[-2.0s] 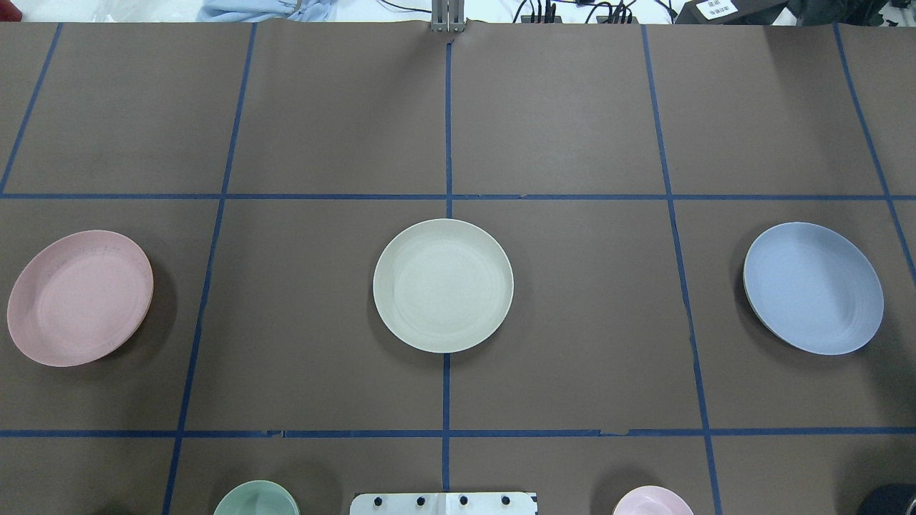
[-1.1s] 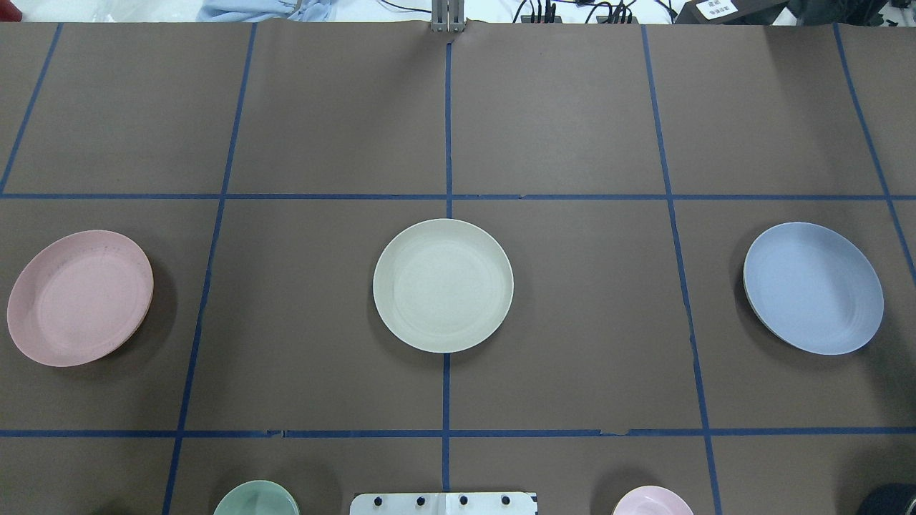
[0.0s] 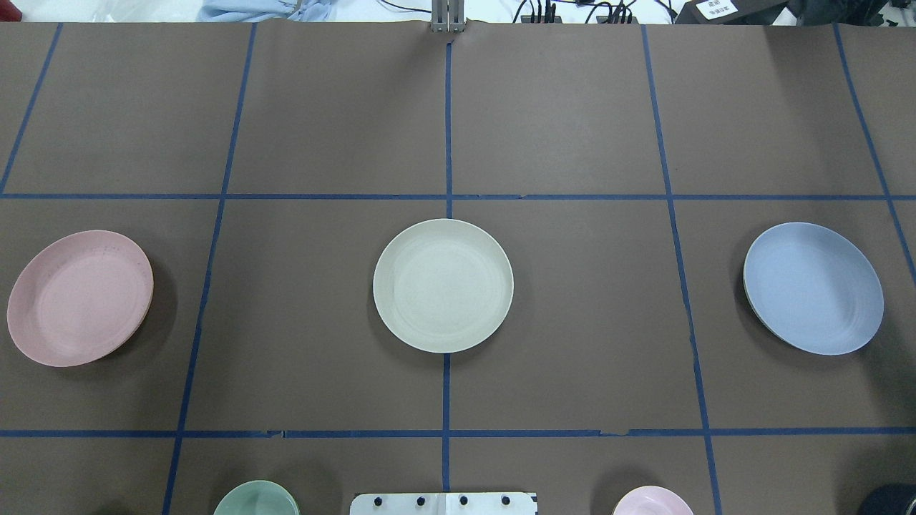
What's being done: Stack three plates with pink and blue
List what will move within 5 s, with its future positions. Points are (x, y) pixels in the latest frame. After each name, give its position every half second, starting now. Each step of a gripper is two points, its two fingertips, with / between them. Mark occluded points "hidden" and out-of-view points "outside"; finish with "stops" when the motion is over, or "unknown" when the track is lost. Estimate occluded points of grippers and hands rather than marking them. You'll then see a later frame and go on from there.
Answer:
pink plate: (80, 298) (80, 298) (80, 298) (80, 298) (80, 298) (85, 298) (117, 295) (213, 287) (333, 276) (425, 283) (447, 288)
robot's left gripper: outside outside outside outside/(12, 293) outside/(28, 306) (20, 307)/(32, 309) (47, 298)/(49, 298) (126, 252)/(128, 251) (271, 261)/(274, 260) (357, 297)/(359, 297) (379, 295)/(381, 294)

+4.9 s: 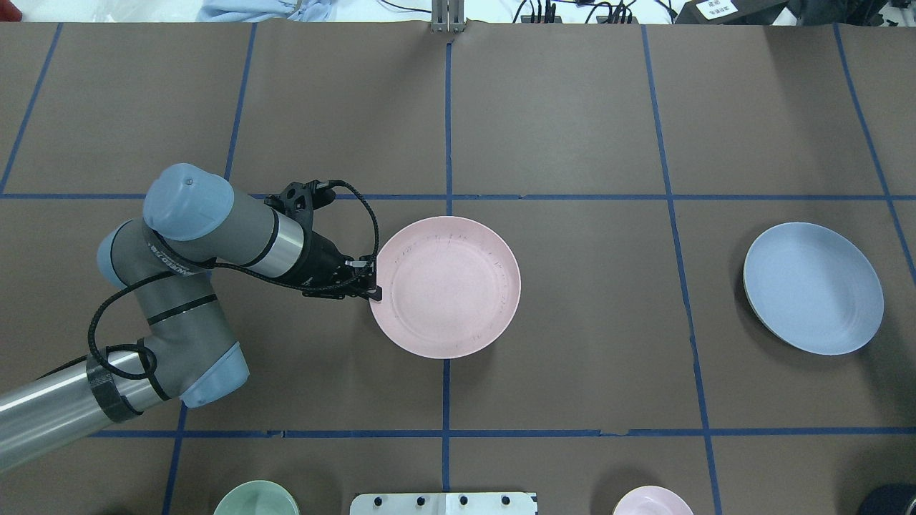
blue plate: (813, 288) (813, 288) (813, 288) (813, 288) (813, 288) (813, 288) (813, 288) (813, 288) (808, 286) (792, 278) (740, 267)
robot's left gripper: (376, 297)/(378, 296) (382, 295)/(385, 295) (378, 290)/(386, 289) (358, 252)/(371, 249) (336, 222)/(349, 219) (333, 218)/(348, 215) stops
robot's right gripper: outside outside outside (915, 236)/outside (898, 254)/outside (873, 268)/(914, 266) (854, 273)/(893, 271) (839, 278)/(875, 274) (842, 280)/(857, 279) (841, 272)/(843, 272) (814, 253)/(816, 253)

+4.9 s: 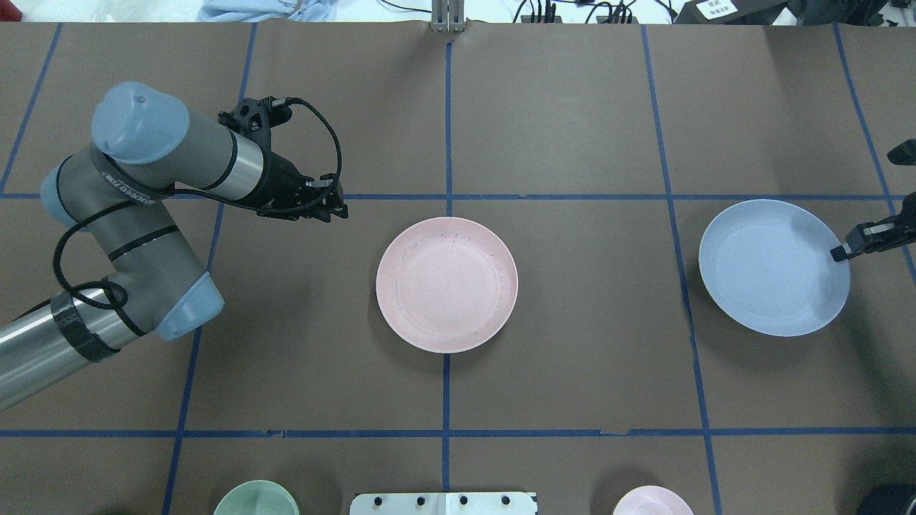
blue plate: (774, 267) (654, 265) (534, 263) (456, 268) (445, 277) (442, 277) (440, 276) (446, 282) stops
robot's left gripper: (330, 217)/(346, 213) (320, 212)/(336, 208) (306, 207)/(322, 204) (302, 208)/(318, 205) (302, 208)/(319, 205) (302, 208)/(319, 205) (302, 208)/(319, 205) (301, 208)/(319, 205) (293, 206)/(310, 204) (231, 200)/(247, 200) (69, 174)/(86, 178)
robot's right gripper: (826, 261)/(828, 261) (743, 235)/(745, 236) (587, 246)/(589, 247) (518, 287)/(520, 287) (512, 291)/(515, 292) (507, 291)/(509, 292) (506, 288)/(509, 289) (499, 280)/(522, 288) (522, 259)/(570, 276) (615, 239)/(662, 253) (765, 222)/(814, 224)

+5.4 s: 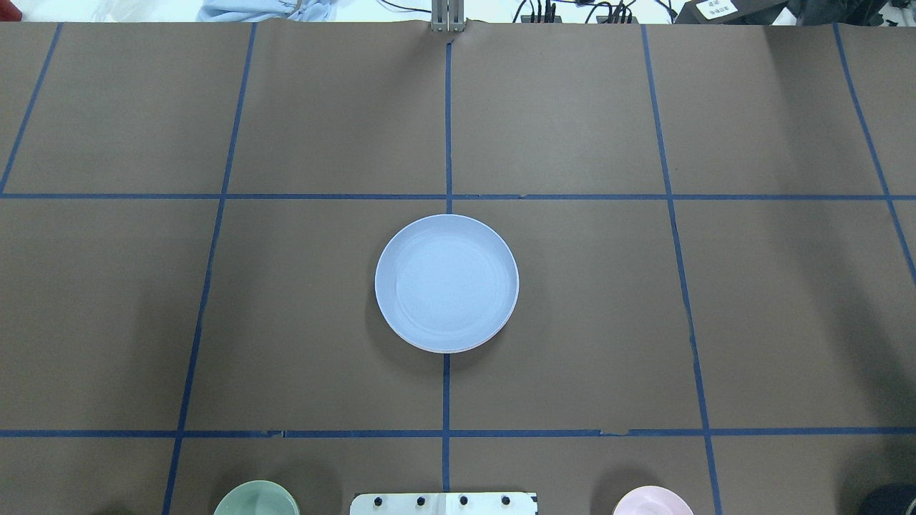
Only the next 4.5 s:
robot's right gripper: (909, 210)/outside outside outside outside outside outside stops

